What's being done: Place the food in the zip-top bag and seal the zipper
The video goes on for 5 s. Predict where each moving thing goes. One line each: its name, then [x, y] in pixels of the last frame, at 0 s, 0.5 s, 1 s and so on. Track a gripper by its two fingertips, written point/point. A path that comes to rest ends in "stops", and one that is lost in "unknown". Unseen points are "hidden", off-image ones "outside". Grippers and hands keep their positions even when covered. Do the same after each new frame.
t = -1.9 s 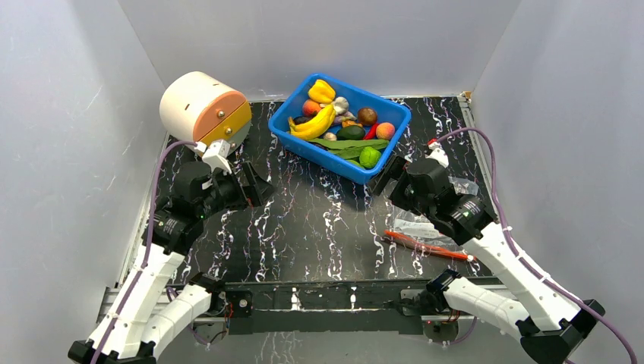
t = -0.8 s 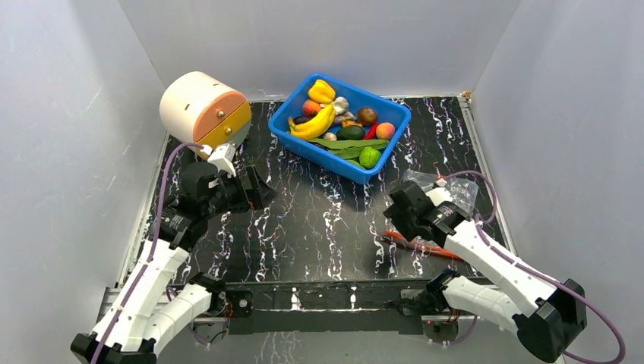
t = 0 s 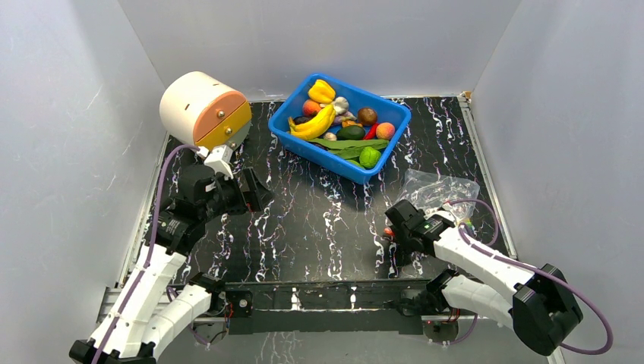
clear zip-top bag with orange zipper: [435, 211] [437, 209] [439, 202] [445, 198] [454, 197] [419, 181] [362, 195] [306, 215] [292, 213] stops
robot's left gripper: [248, 197]/[273, 195] [246, 196]/[271, 194] [246, 198]/[271, 195] [247, 202]/[273, 199] [247, 208]/[273, 204] [247, 207]/[273, 204] [244, 199]/[270, 196] [258, 195]/[279, 193] [260, 198]/[281, 196] [266, 208]/[286, 204] [269, 207]/[288, 202]
robot's right gripper: [396, 232]/[401, 240] [394, 226]/[401, 241] [395, 228]/[397, 234] [404, 222]/[404, 222] [422, 191]/[422, 191] [402, 160]/[402, 160] [360, 174]/[360, 174] [306, 209]/[306, 209] [314, 238]/[314, 238] [327, 236]/[336, 235] [347, 212]/[358, 215]

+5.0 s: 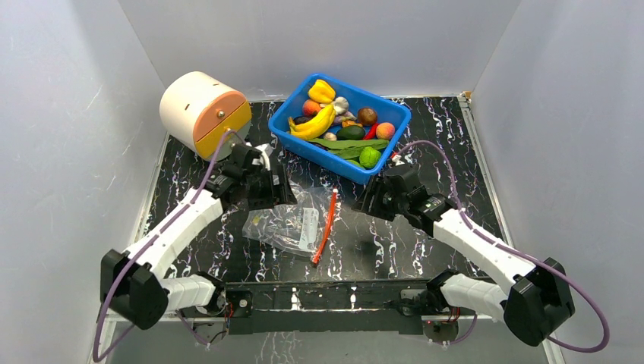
clear zip-top bag with orange zipper: [291, 218] [291, 218] [291, 218] [289, 217] [286, 215] [289, 212] [303, 209] [309, 209] [307, 213] [306, 211] [312, 211]
robot's left gripper: [276, 206]/[296, 203] [303, 213]/[321, 215] [312, 220]/[332, 227] [312, 223]/[327, 230] [311, 228]/[318, 231] [315, 226]/[315, 226] [320, 217]/[320, 217] [322, 214]/[322, 214] [303, 203]/[303, 203] [310, 208]/[310, 208] [311, 211]/[319, 213]
robot's right gripper: [353, 207]/[364, 211] [364, 206]/[375, 211] [368, 205]/[378, 210] [369, 210]/[379, 215] [365, 217]/[374, 222] [365, 213]/[372, 219] [346, 213]/[354, 219] [328, 214]/[337, 220] [347, 216]/[354, 220] [338, 215]/[344, 219] [340, 206]/[340, 206]

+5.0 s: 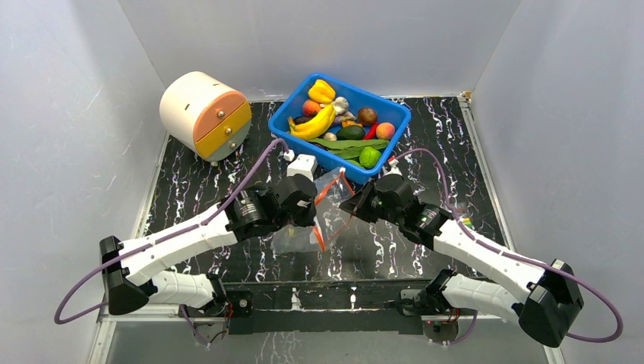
clear zip-top bag with orange zipper: [313, 211] [312, 212] [308, 209] [296, 218] [294, 216] [286, 214] [283, 219] [277, 220] stops
yellow banana bunch: [314, 123] [314, 123] [314, 123] [314, 123] [314, 123] [314, 123] [314, 123] [314, 123] [314, 124] [320, 122] [335, 115]
robot's left gripper: [314, 211]/[315, 212] [314, 201]/[334, 208] [318, 200]/[318, 200] [294, 203]/[294, 203] [296, 208]/[296, 208] [286, 210]/[286, 210] [282, 216]/[282, 216] [277, 216]/[277, 216] stops
robot's right gripper: [341, 206]/[341, 206] [335, 204]/[335, 204] [335, 203]/[335, 203] [337, 218]/[338, 219] [321, 199]/[331, 200] [324, 166]/[339, 166] [309, 135]/[326, 142] [303, 119]/[323, 132] [310, 117]/[326, 130] [314, 118]/[323, 126] [323, 114]/[332, 121]

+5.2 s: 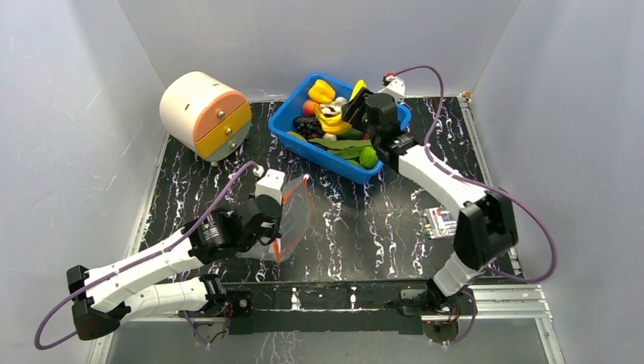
clear zip-top bag with orange zipper: [276, 222] [283, 224] [287, 221] [290, 219] [297, 224] [295, 230] [299, 230] [302, 229] [306, 229] [309, 230] [306, 239]
yellow banana bunch: [341, 113] [352, 131] [349, 158] [341, 181] [335, 190] [338, 201] [335, 208] [332, 215] [329, 221] [324, 230] [305, 249]
robot's left gripper: [281, 216]/[281, 216] [291, 219]/[291, 219] [293, 214]/[293, 214] [298, 214]/[298, 214] [306, 220]/[306, 220] [308, 221]/[308, 221] [312, 221]/[312, 221] [315, 223]/[315, 223] [313, 221]/[313, 221] stops
robot's right gripper: [345, 107]/[356, 112] [356, 126]/[369, 124] [354, 168]/[363, 157] [347, 182]/[353, 166] [343, 194]/[346, 175] [345, 208]/[345, 190] [342, 221]/[340, 202] [337, 229]/[334, 211] [337, 234]/[335, 217] [337, 233]/[335, 209] [335, 209]/[340, 189]

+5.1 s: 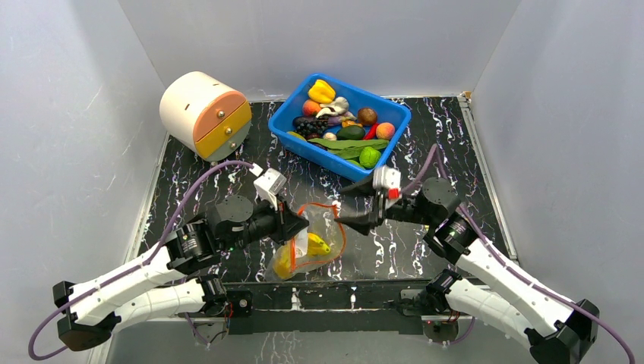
clear zip-top bag with orange zipper: [306, 241] [301, 228] [282, 212] [291, 222] [292, 225] [290, 227] [289, 223] [282, 217] [284, 220] [286, 222] [289, 223]
yellow banana bunch: [301, 253] [300, 240] [276, 217] [284, 229] [282, 234] stops
robot's left gripper: [308, 221]/[308, 221] [289, 204]/[289, 204] [283, 201]/[283, 201] [296, 213]/[296, 213] [298, 209]/[308, 212] [305, 216]/[318, 223] [305, 213]/[305, 213] [296, 194]/[296, 194] [308, 214]/[308, 214] stops
robot's right gripper: [335, 217]/[338, 194] [332, 178]/[340, 176] [317, 198]/[326, 202] [318, 213]/[326, 216] [329, 223]/[329, 223] [325, 219]/[325, 219] [323, 217]/[323, 217] [302, 201]/[302, 201] [313, 203]/[313, 203] [326, 199]/[327, 199] [333, 170]/[350, 168]

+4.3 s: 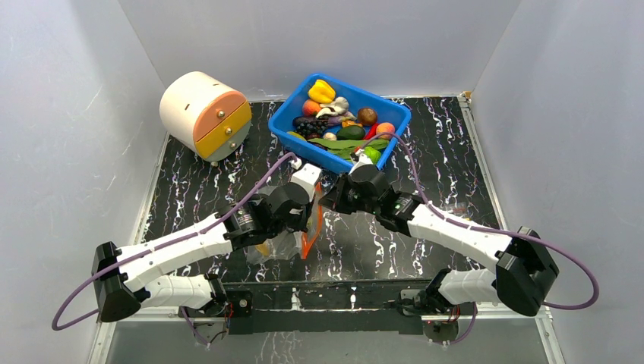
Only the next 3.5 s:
robot's left gripper: [311, 212]/[311, 212] [308, 212]/[308, 212] [302, 219]/[302, 219] [302, 222]/[302, 222] [301, 221]/[301, 221] [300, 221]/[300, 221] stops
robot's right gripper: [319, 202]/[319, 202] [330, 195]/[337, 195] [336, 157]/[356, 154] [350, 147]/[368, 145] [355, 147]/[374, 145] [360, 154]/[377, 152] [361, 154]/[376, 151] [359, 142]/[374, 140]

